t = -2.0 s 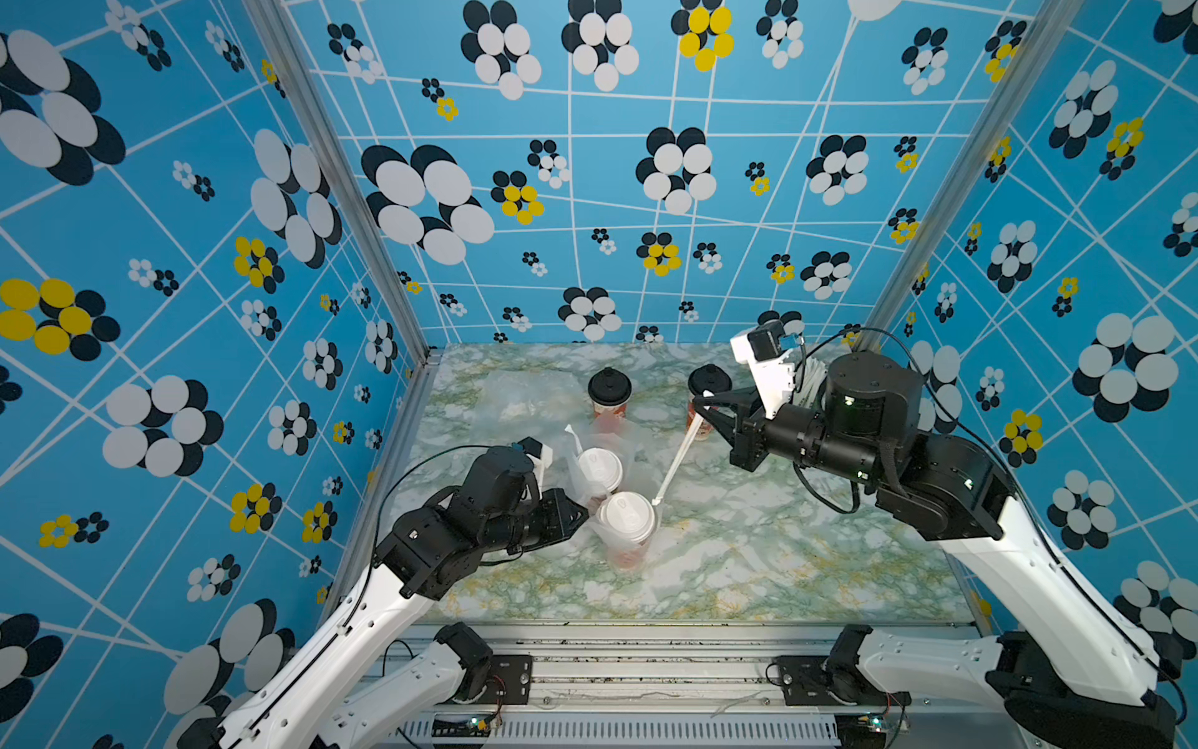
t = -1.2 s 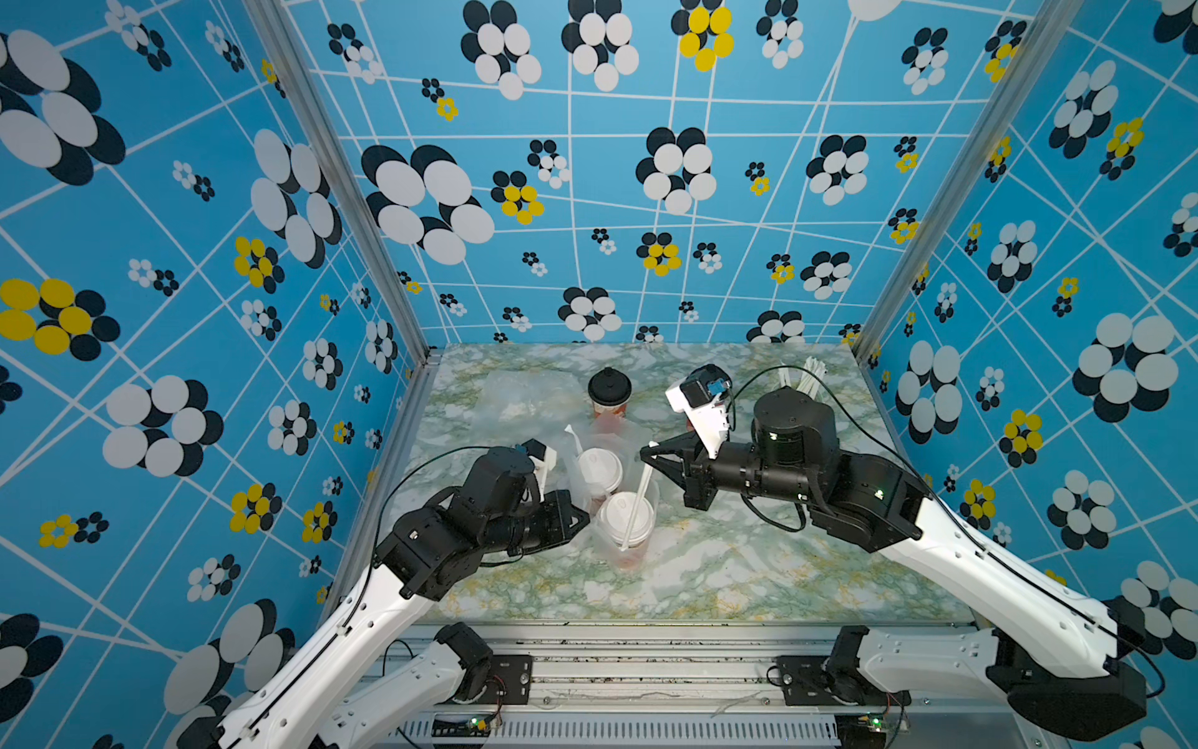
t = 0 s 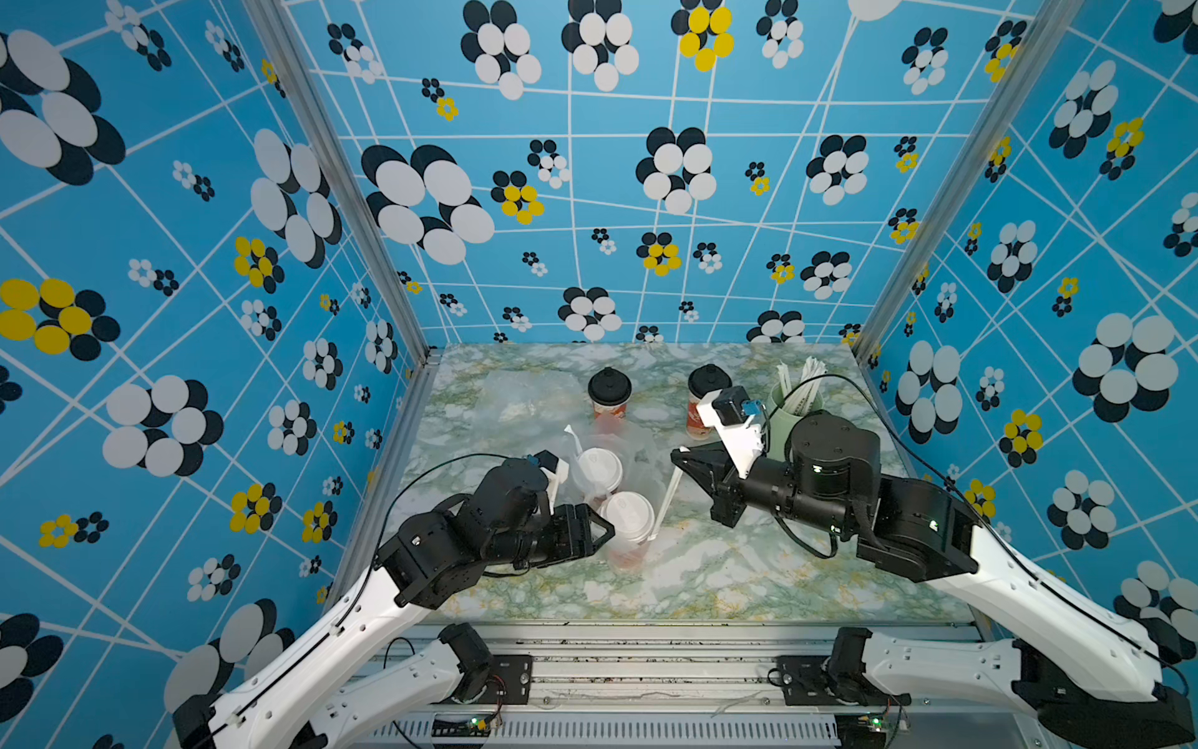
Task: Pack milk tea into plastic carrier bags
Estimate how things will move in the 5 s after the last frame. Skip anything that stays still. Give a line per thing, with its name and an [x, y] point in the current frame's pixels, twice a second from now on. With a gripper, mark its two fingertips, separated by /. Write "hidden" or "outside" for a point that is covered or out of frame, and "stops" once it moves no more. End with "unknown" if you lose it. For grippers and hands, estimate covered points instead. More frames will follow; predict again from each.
white wrapped straw: [665, 502] [659, 494] [654, 506] [649, 519] [644, 537] [644, 543] [644, 545] [644, 545] [644, 545] [666, 536] [696, 522]
white wrapped straw: [578, 451] [578, 451] [578, 451] [578, 451] [578, 451] [578, 451] [580, 451] [582, 450] [580, 449] hidden [674, 421]
milk tea cup with white lid: [627, 530] [627, 530] [627, 530] [626, 530] [623, 530] [623, 530] [623, 530] [623, 530] [623, 530] [648, 522] [685, 507]
milk tea cup with white lid: [597, 483] [597, 483] [597, 483] [597, 483] [597, 483] [597, 483] [597, 483] [597, 483] [599, 485] [618, 481] [674, 459]
clear plastic carrier bag: [616, 502] [616, 502] [616, 502] [616, 502] [616, 502] [616, 502] [616, 502] [617, 502] [622, 502] [638, 492] [683, 474]
robot's left gripper: [587, 539]/[615, 530] [615, 538]/[615, 538] [624, 543]/[624, 543] [624, 542]/[624, 542] [622, 540]/[622, 540] [621, 539]/[621, 539] [582, 507]/[605, 498] [571, 487]/[603, 474] [595, 472]/[597, 471] [616, 456]/[616, 456] [672, 425]/[672, 425]
robot's right gripper: [672, 457]/[672, 457] [667, 450]/[668, 449] [644, 468]/[644, 467] [645, 491]/[645, 491] [635, 513]/[635, 513] [632, 533]/[635, 528] [645, 492]/[658, 476] [648, 453]/[675, 444] [644, 458]/[648, 457] [665, 447]/[665, 447] [722, 439]/[722, 439]

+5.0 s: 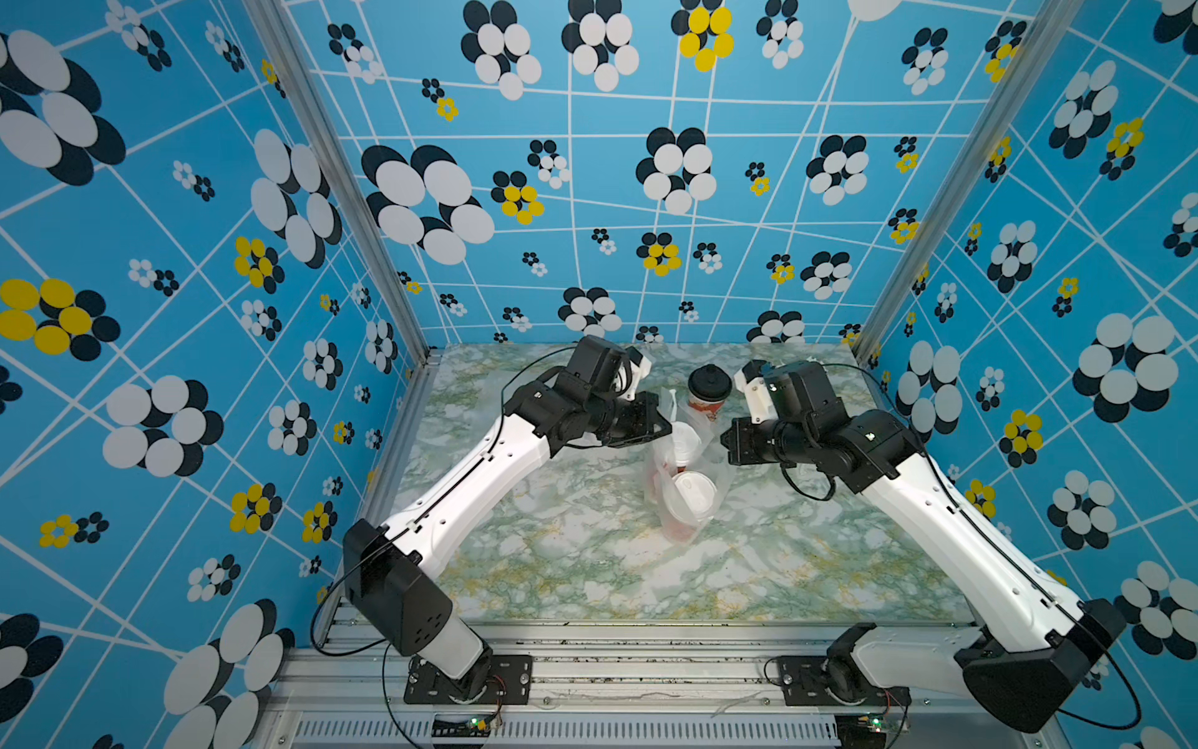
white wrapped straw: [696, 522] [720, 520] [739, 519] [754, 524] [769, 530] stops
white wrapped straw: [674, 421] [703, 415] [735, 417] [747, 419] [758, 421] [750, 422] stops
milk tea cup with white lid: [685, 507] [710, 503] [728, 503] [743, 507] [758, 511] stops
milk tea cup with white lid: [674, 459] [700, 456] [726, 458] [740, 461] [752, 464] [748, 463] [745, 463] [745, 463] [745, 463] [745, 463] hidden
clear plastic carrier bag: [683, 474] [710, 469] [733, 469] [747, 473] [762, 476] stops
clear plastic carrier bag: [528, 423] [528, 423] [528, 423] [528, 423] [528, 423] [528, 423] [528, 423] [528, 423] [531, 435] [535, 442] [545, 462]
robot's left gripper: [672, 425]/[672, 425] [711, 414]/[711, 414] [727, 416]/[727, 416] [748, 421]/[748, 421] [751, 421]/[751, 421] [751, 421]/[759, 419] [710, 392]/[727, 390] [556, 418]/[579, 415] [536, 462]/[564, 461] [559, 460]/[560, 460] [556, 437]/[556, 437]
robot's right gripper: [722, 439]/[722, 439] [760, 443]/[760, 443] [777, 448]/[777, 448] [802, 451]/[803, 451] [807, 453]/[808, 453] [811, 453]/[813, 453] [803, 437]/[826, 438] [778, 423]/[803, 424] [775, 419]/[799, 419] [778, 421]/[802, 422] [717, 440]/[735, 437]

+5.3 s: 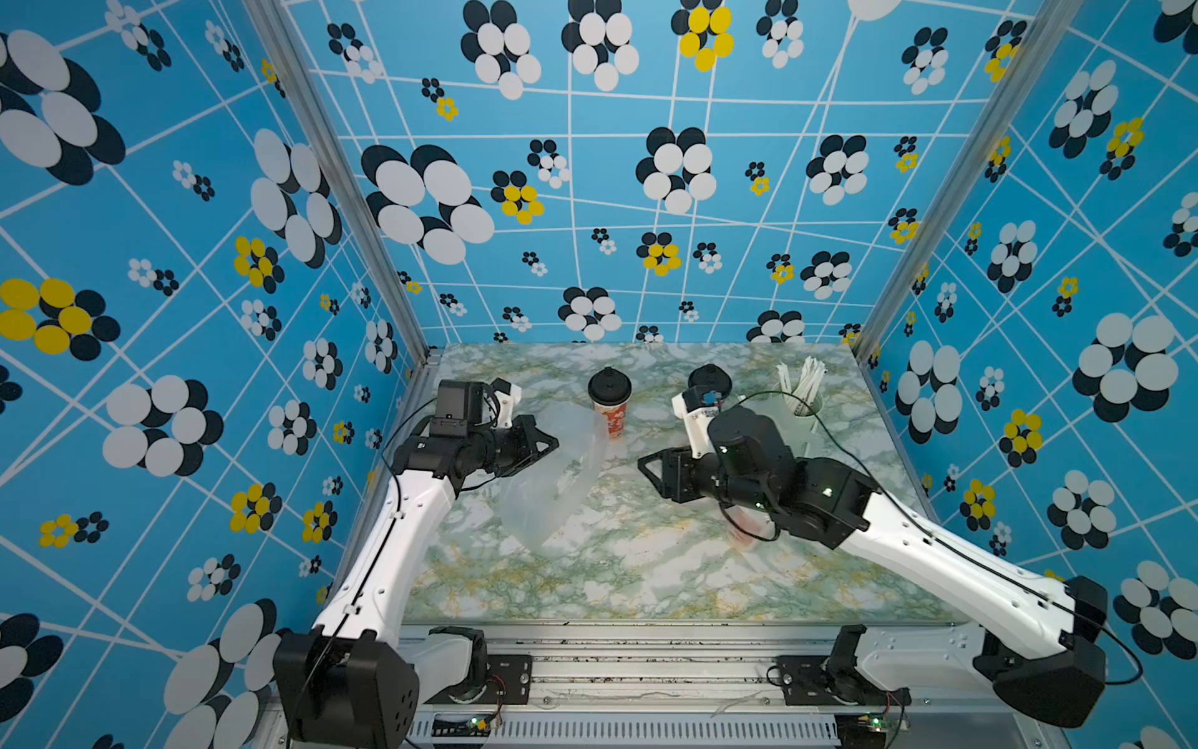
clear plastic carrier bag: [550, 474] [570, 485] [589, 495] [605, 502] [609, 504] [612, 506] [621, 507] [625, 499] [621, 483] [621, 480] [637, 490]
robot's left gripper: [556, 441]/[556, 441] [561, 450]/[561, 450] [554, 452]/[556, 449] [555, 478]/[590, 476] [549, 518]/[582, 519] [572, 503]/[573, 503] [570, 508]/[570, 508] [594, 499]/[607, 499] [590, 446]/[616, 452] [598, 440]/[601, 441] [609, 467]/[609, 467]
robot's right gripper: [638, 464]/[660, 460] [570, 477]/[599, 479] [604, 487]/[605, 487] [611, 496]/[611, 496] [614, 497]/[615, 498] [651, 488]/[652, 488] [709, 490]/[709, 490] [677, 500]/[677, 500] [667, 488]/[667, 488] [667, 489]/[667, 489] [684, 479]/[685, 479]

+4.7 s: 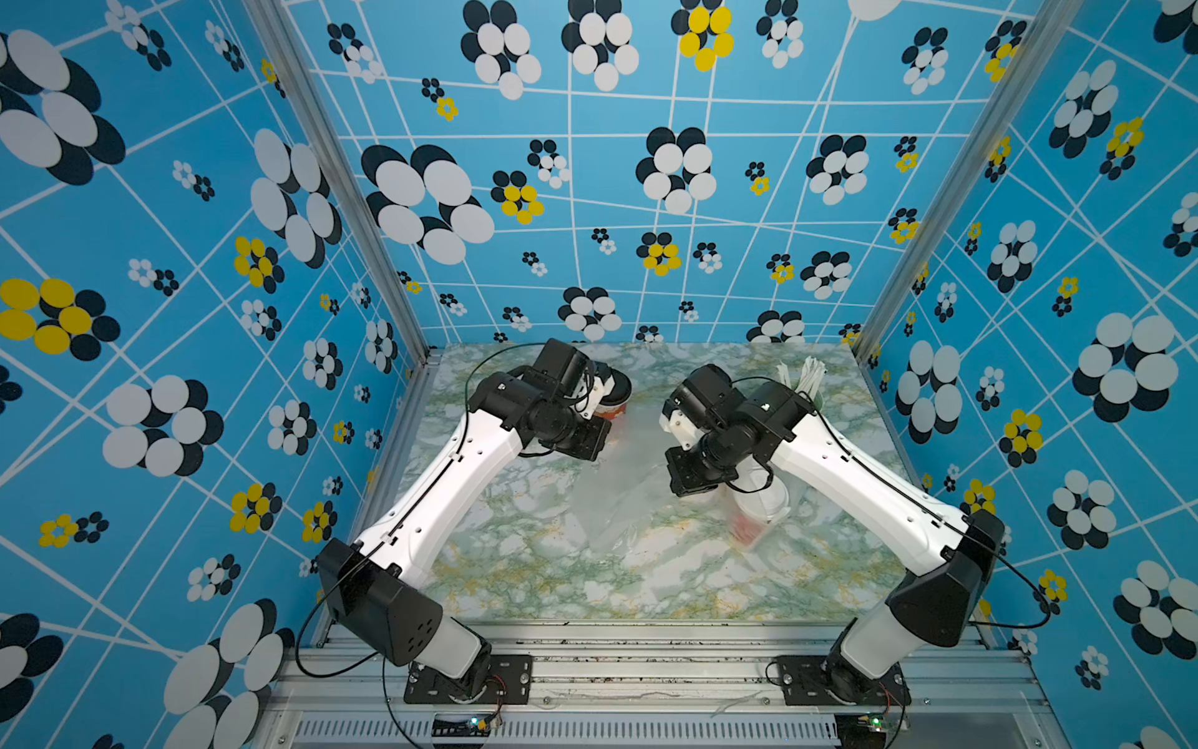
clear plastic carrier bag: [622, 481] [648, 496] [640, 495] [626, 493] stops
robot's left gripper: [603, 443]/[604, 443] [612, 488]/[612, 488] [618, 471]/[618, 471] stops
robot's right gripper: [673, 489]/[673, 489] [690, 478]/[691, 478] [683, 457]/[701, 453] [713, 386]/[740, 385] [695, 362]/[740, 364] [693, 366]/[733, 370] [693, 373]/[731, 375] stops

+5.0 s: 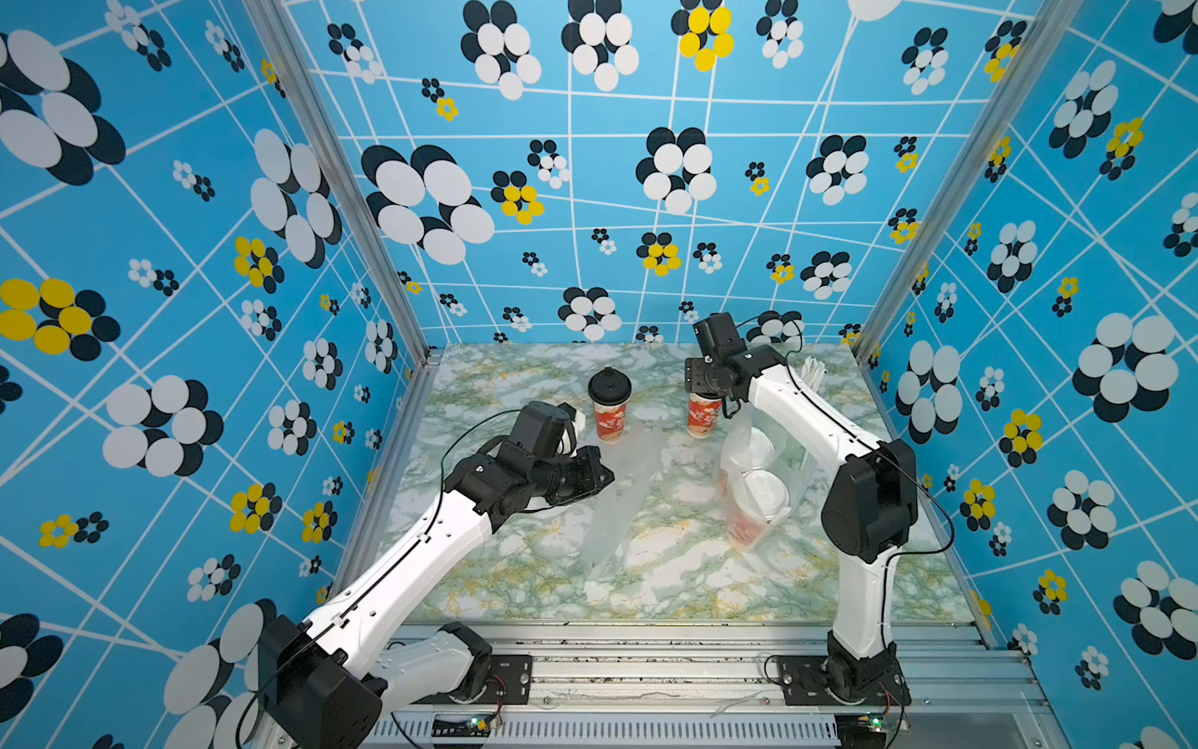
red cup with black lid: [704, 401] [693, 411] [682, 421] [676, 428] [680, 433] [680, 433] [680, 433] [681, 433] [683, 429] [687, 420] [691, 412]
robot's left gripper: [614, 473]/[614, 473] [613, 475]/[613, 475] [609, 474]/[609, 474] [605, 474]/[605, 474] [605, 474]/[605, 474] [605, 474]/[606, 474] [605, 474]/[606, 474] [605, 474]/[606, 474] [605, 474]/[605, 474] [595, 473]/[605, 469] [590, 463]/[598, 461]
robot's right gripper: [693, 376]/[728, 376] [696, 377]/[727, 376] [676, 392]/[707, 386] [661, 402]/[693, 395] [665, 409]/[701, 403] [665, 411]/[702, 406] [668, 413]/[703, 409] [667, 416]/[704, 412] [668, 416]/[703, 415] [670, 412]/[703, 410] [678, 395]/[714, 393]

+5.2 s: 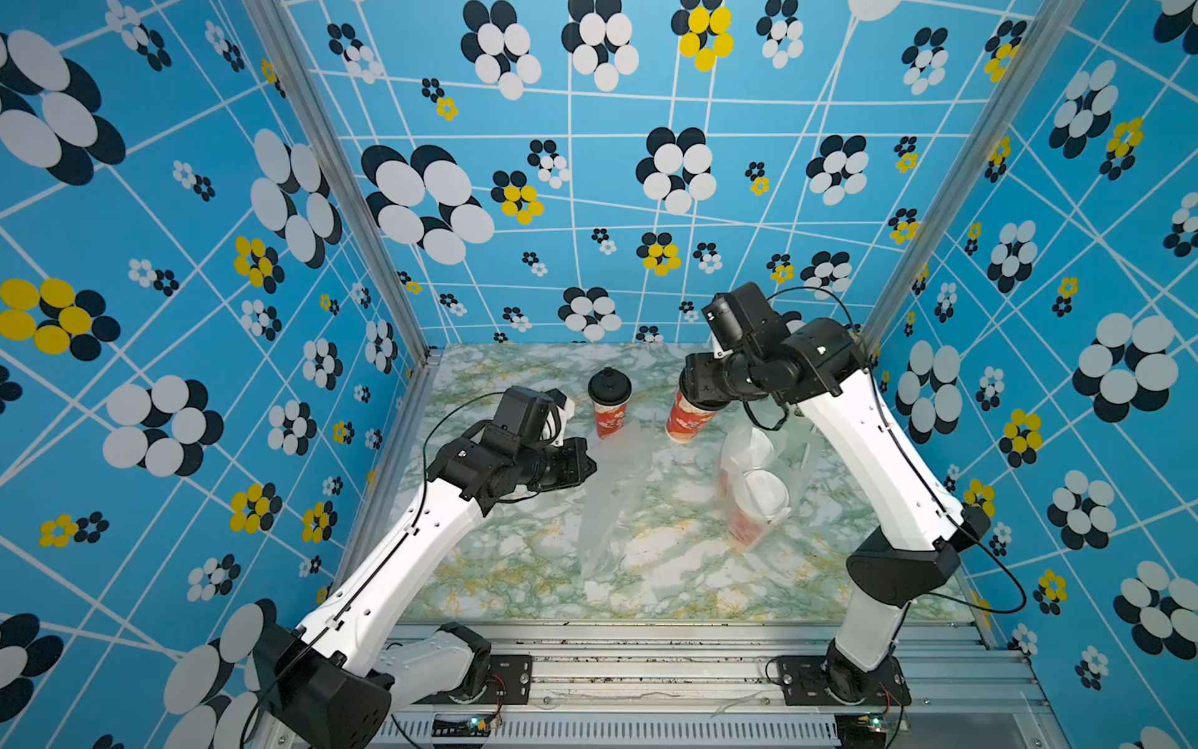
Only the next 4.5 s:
clear plastic carrier bag: [610, 492] [615, 492] [613, 494] [609, 495] [608, 496] [608, 496] [604, 500] [597, 507] stops
red cup with black lid: [693, 408] [683, 407] [660, 421] [645, 433] [642, 436] [639, 438] [628, 441] [608, 446] [604, 461] [599, 476]
robot's right gripper: [688, 381]/[726, 379] [693, 377]/[734, 376] [657, 398]/[696, 394] [657, 412]/[698, 406] [651, 407]/[690, 404] [645, 412]/[685, 407] [617, 419]/[655, 411] [597, 423]/[633, 414] [583, 436]/[618, 427] [583, 462]/[616, 453]

